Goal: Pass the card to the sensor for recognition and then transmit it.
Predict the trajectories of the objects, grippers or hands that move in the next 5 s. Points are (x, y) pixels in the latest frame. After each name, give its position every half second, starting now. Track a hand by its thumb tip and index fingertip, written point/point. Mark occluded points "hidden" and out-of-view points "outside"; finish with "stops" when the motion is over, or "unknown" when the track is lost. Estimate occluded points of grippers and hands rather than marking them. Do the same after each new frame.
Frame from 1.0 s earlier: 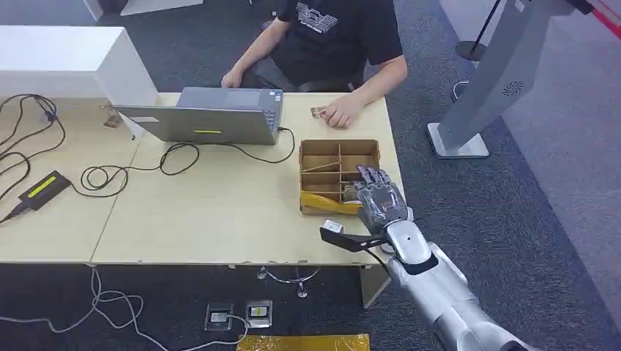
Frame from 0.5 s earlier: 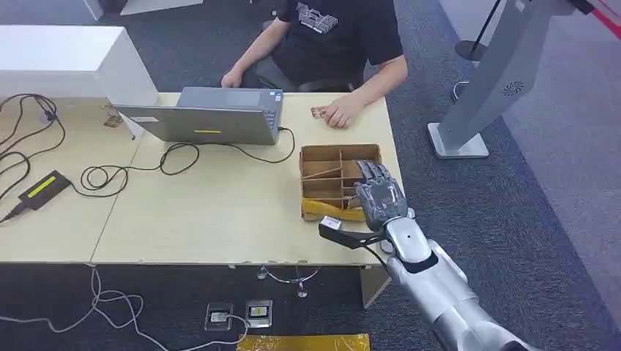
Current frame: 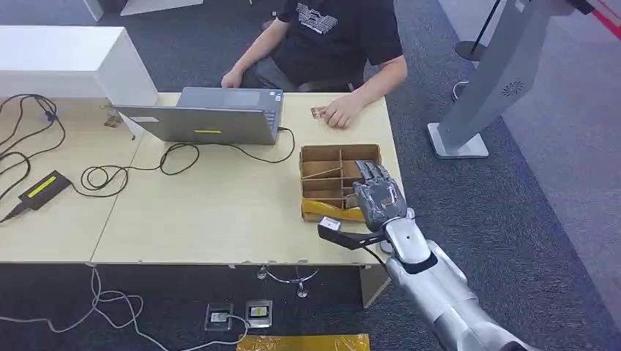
robot hand: (348, 198)/(356, 161) (356, 215)/(349, 167) (359, 220)/(349, 172) (360, 220)/(345, 172) (365, 201)/(346, 149) (363, 198)/(341, 148) (363, 203)/(339, 155) (363, 206)/(339, 160) (363, 207)/(340, 162) (354, 201)/(344, 161) (352, 198)/(344, 161)

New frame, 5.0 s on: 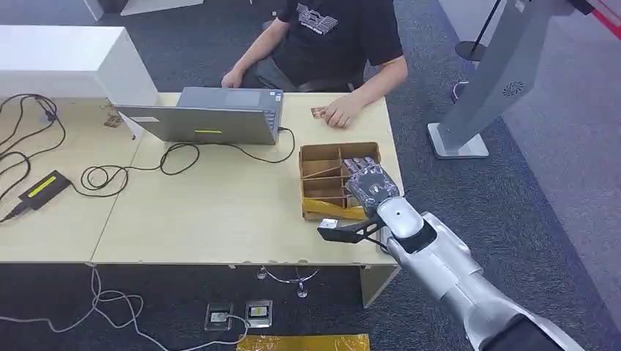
cardboard box with dividers: (341, 181) (341, 181) (341, 181) (341, 181) (341, 181) (341, 181) (341, 182) (342, 185) (343, 191) stops
brown printed card: (357, 199) (355, 197) (355, 197) (355, 197) (355, 197) (355, 197) (357, 199) (360, 203) (360, 209) (358, 207) (366, 146)
robot hand: (352, 198)/(344, 161) (353, 198)/(336, 158) (368, 196)/(352, 144) (368, 195)/(351, 152) (368, 195)/(350, 160) (362, 201)/(340, 171) (358, 202)/(342, 177) (360, 204)/(347, 175) (357, 207)/(345, 178) (355, 202)/(343, 171) (360, 130)/(351, 88)

